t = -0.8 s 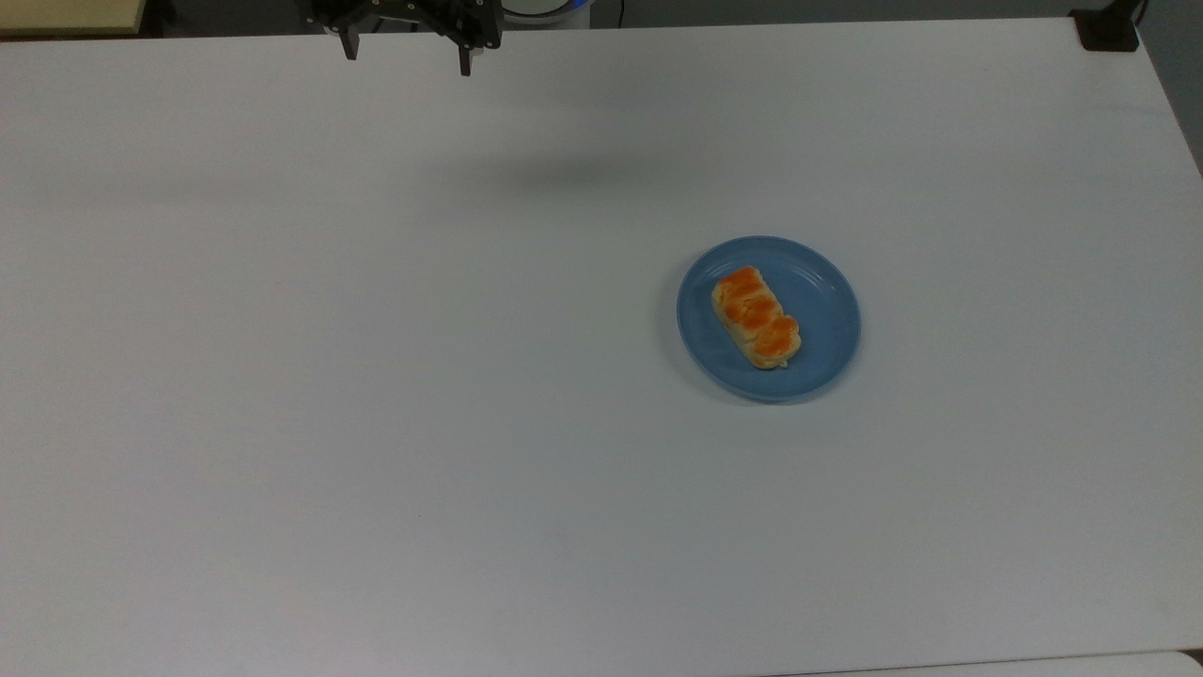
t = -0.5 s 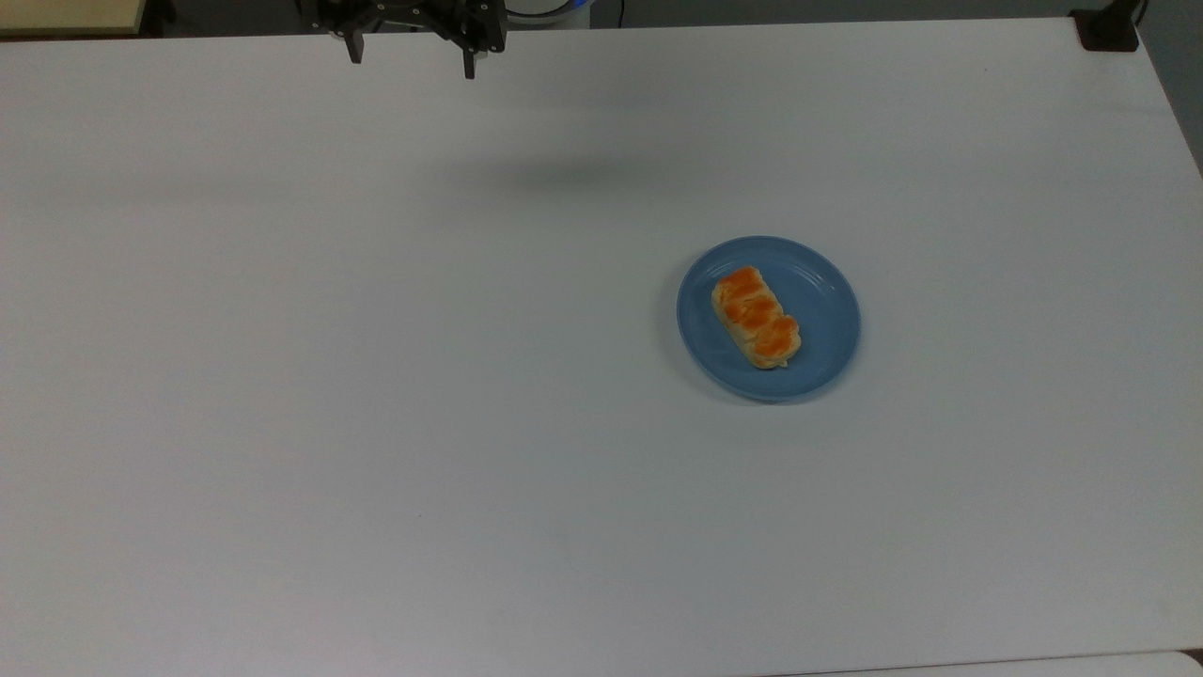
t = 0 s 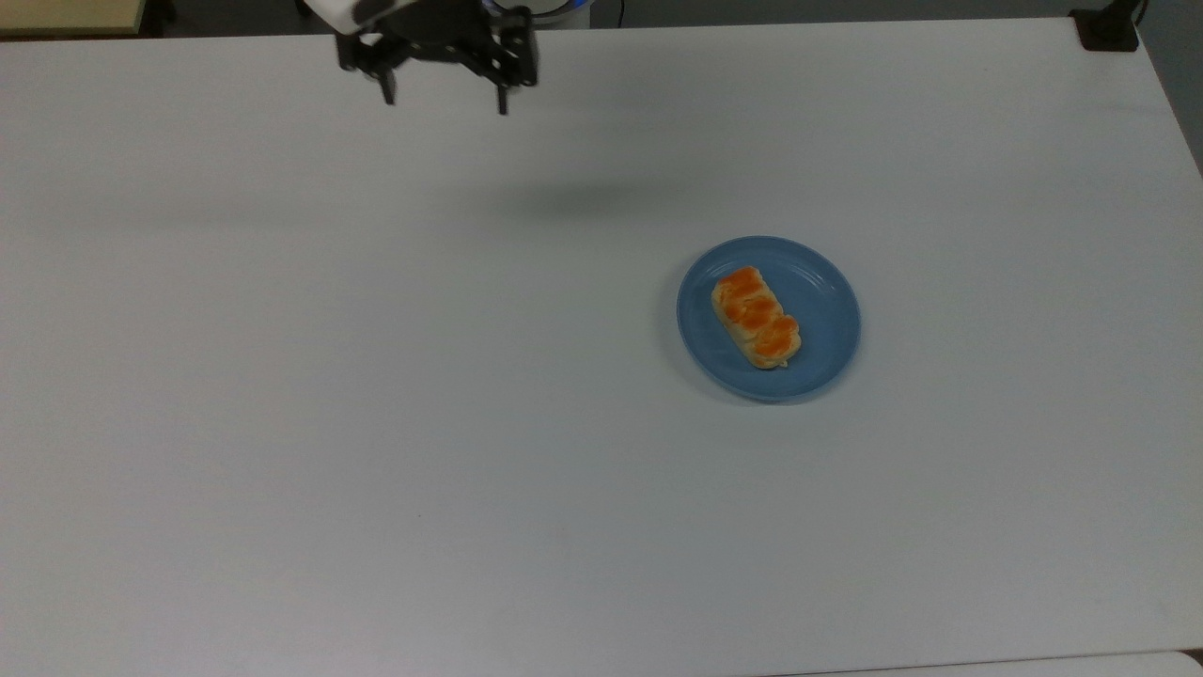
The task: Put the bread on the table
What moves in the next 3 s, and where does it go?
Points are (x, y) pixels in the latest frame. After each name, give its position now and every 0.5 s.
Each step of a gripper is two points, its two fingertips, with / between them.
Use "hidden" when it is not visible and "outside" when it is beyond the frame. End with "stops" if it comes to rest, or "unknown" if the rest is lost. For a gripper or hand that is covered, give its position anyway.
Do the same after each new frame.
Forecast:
golden bread roll: (756, 318) (756, 318) (759, 319) (757, 329) (662, 274) (487, 181) (425, 179)
black robot gripper: (391, 103)/(504, 113) (652, 213)/(751, 207) (699, 305)/(785, 301) (721, 311)/(777, 306) (639, 251)/(678, 246) (463, 155)/(500, 150) (402, 154)/(438, 150)

